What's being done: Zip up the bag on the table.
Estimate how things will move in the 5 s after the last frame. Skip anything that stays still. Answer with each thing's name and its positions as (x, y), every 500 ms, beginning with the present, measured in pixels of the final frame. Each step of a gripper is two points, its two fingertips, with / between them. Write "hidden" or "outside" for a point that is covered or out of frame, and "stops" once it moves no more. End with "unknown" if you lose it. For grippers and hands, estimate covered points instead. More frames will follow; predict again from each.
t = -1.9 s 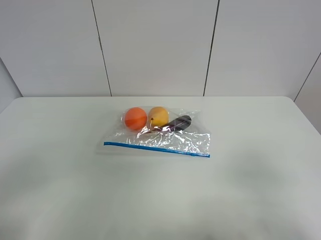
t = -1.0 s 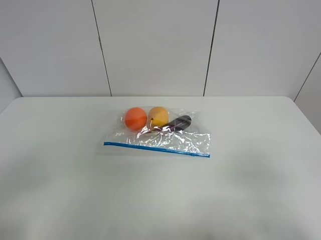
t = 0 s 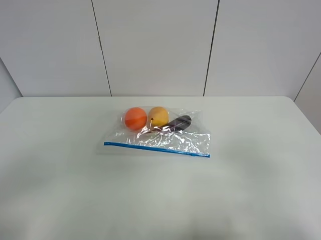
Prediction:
clear zip bag with blue seal, holding produce: (159, 131) (159, 131) (159, 131) (159, 131) (159, 131) (159, 131) (158, 129) (158, 128) (156, 126) (155, 122) (155, 114)
right gripper: outside outside (236, 137)/(256, 148) (225, 137)/(243, 146) (214, 136)/(231, 145) (203, 136)/(218, 144) (201, 139)/(211, 145) (200, 142)/(204, 145) (197, 141)/(199, 143) (195, 135)/(196, 138) (193, 122)/(194, 125)

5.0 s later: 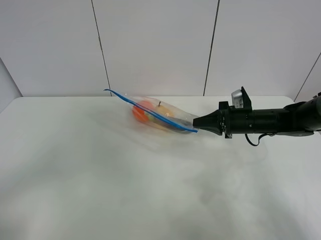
clear zip bag with blue seal, holding produce: (155, 114) (148, 116) (144, 118) (144, 118) (144, 118) (145, 118) stops
left gripper: outside outside (91, 98)/(99, 144) (139, 110)/(140, 145) (168, 125)/(165, 153) (173, 123)/(170, 150) (173, 119)/(171, 144) (170, 125)/(169, 140) (169, 130)/(168, 137) (168, 131)/(168, 133) (166, 129)/(166, 131)
right gripper: (193, 122)/(194, 125) (185, 126)/(185, 129) (180, 128)/(181, 131) stops

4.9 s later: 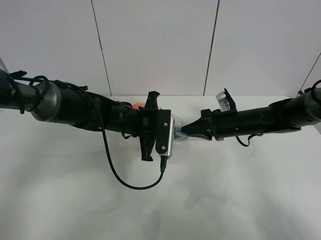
clear zip bag with blue seal, holding produce: (147, 117) (145, 117) (144, 118) (141, 122) (139, 123) (139, 124) (139, 124) (139, 125) (138, 127) (138, 130) (138, 132)
left gripper: (168, 130)/(168, 131) (153, 124)/(153, 126) (127, 116)/(127, 118) (103, 110)/(104, 112) (92, 105)/(92, 107) (90, 101)/(91, 103) (98, 99)/(98, 102) (114, 84)/(115, 97) (133, 70)/(134, 87) (134, 91)/(133, 102) (107, 114)/(102, 123)
right gripper: (181, 130)/(182, 133) (180, 130)/(181, 133) (180, 130)/(180, 133) (180, 132)/(181, 135) (181, 133)/(182, 136) (182, 134)/(182, 136) (183, 134)/(183, 137) (183, 135)/(184, 138) (184, 137)/(184, 139) (185, 139)/(185, 142) (186, 142)/(186, 145)

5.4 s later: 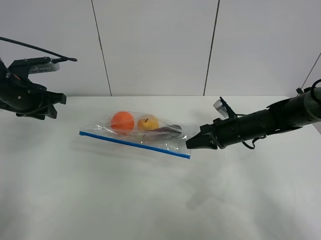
clear zip bag with blue seal, holding produce: (138, 134) (138, 134) (138, 134) (138, 134) (138, 134) (138, 134) (138, 135) (139, 136) (139, 138) (140, 144) (140, 147)
left gripper: (66, 99)/(56, 116) (50, 83)/(42, 95) (21, 59)/(19, 73) outside outside outside outside outside outside outside outside
right gripper: (186, 143)/(187, 146) (187, 144)/(187, 146) (187, 144)/(187, 146) (187, 144)/(187, 146) (187, 144)/(187, 146) (187, 144)/(187, 147) (184, 144)/(191, 148) (191, 145)/(202, 148) (210, 140)/(221, 140) (238, 98)/(244, 106) (270, 65)/(272, 78)

